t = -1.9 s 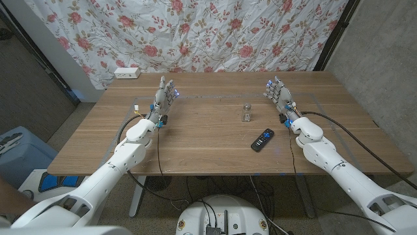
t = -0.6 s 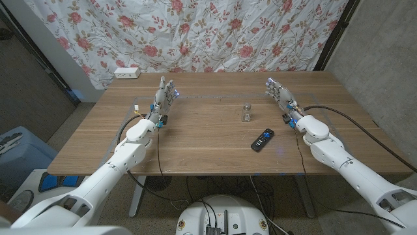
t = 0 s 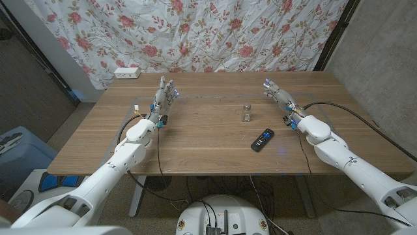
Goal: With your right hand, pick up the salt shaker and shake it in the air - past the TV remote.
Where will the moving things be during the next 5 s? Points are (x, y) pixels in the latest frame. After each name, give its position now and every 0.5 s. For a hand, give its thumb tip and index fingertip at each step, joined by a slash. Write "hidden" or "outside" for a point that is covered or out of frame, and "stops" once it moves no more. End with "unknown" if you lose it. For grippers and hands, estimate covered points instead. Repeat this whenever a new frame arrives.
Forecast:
right robot hand: (265, 84)/(267, 80) (259, 90)/(263, 81) (253, 97)/(258, 85) (249, 104)/(254, 90) (245, 110)/(250, 95) (244, 114)/(247, 98) (244, 116)/(246, 101) (244, 117)/(245, 104) (245, 116)/(244, 106) stops

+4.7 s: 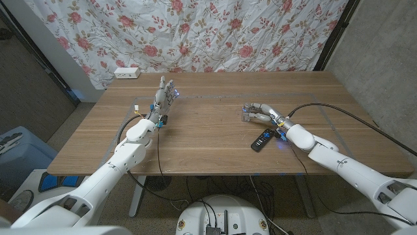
glass salt shaker: (246, 113) (246, 112) (247, 112) (248, 111) (251, 108) (253, 104) (254, 100) (254, 96) (253, 93) stops
right robot hand: (244, 115)/(244, 108) (245, 114)/(245, 108) (246, 113)/(246, 107) (248, 112)/(247, 106) (251, 109)/(249, 103) (253, 106)/(252, 100) (254, 104)/(254, 97) (255, 101)/(254, 94) (254, 99)/(253, 91) (253, 97)/(252, 87) (252, 96)/(251, 86)

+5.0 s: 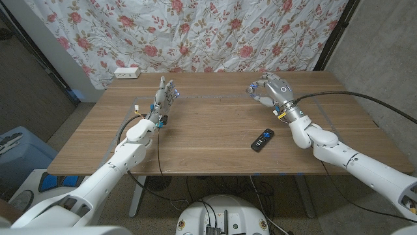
right robot hand: (252, 96)/(251, 86) (253, 95)/(251, 85) (252, 94)/(249, 85) (252, 94)/(248, 86) (251, 94)/(247, 86) (251, 92)/(246, 84) (252, 89)/(247, 81) (253, 87)/(247, 79) (252, 87)/(246, 79) (252, 87)/(245, 79) (249, 94)/(242, 87)

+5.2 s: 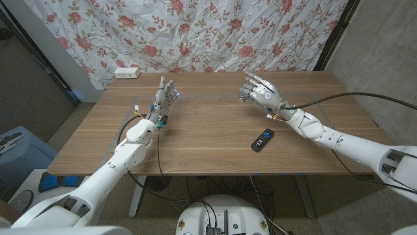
glass salt shaker: (244, 95) (242, 103) (243, 104) (246, 98) (247, 92) (249, 85) (253, 77) (253, 76) (250, 82) (246, 89) (242, 96)
right robot hand: (248, 97)/(241, 90) (246, 106)/(238, 99) (246, 107)/(240, 100) (249, 102)/(242, 94) (251, 95)/(244, 87) (253, 88)/(246, 80) (257, 80)/(250, 72) (257, 80)/(251, 71) (254, 86)/(248, 77) (250, 92)/(243, 84) (246, 99)/(239, 91)

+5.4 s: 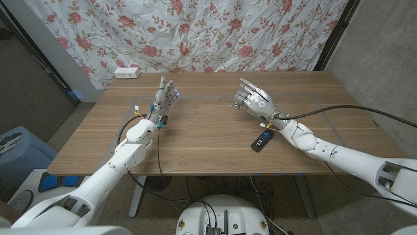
glass salt shaker: (239, 102) (238, 104) (240, 96) (242, 86) (242, 79) (241, 74) (241, 73) (242, 73) (243, 74) (244, 78) (244, 83)
right robot hand: (243, 104)/(235, 97) (242, 106)/(235, 99) (244, 99)/(237, 91) (246, 89)/(238, 80) (246, 82)/(238, 74) (246, 78)/(239, 70) (246, 77)/(240, 68) (246, 78)/(241, 69) (246, 79)/(242, 70) (246, 83)/(244, 75) (246, 88)/(244, 81)

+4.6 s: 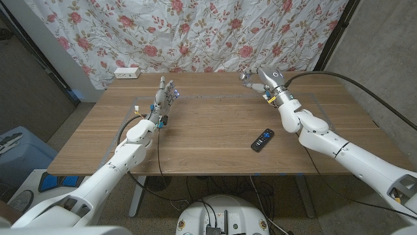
glass salt shaker: (244, 78) (244, 83) (245, 90) (245, 97) (243, 103) (242, 107) (242, 109) stops
right robot hand: (246, 84)/(244, 76) (246, 89)/(244, 82) (246, 95)/(245, 88) (246, 101)/(246, 94) (245, 106)/(244, 100) (244, 109)/(243, 103) (244, 111)/(243, 106) stops

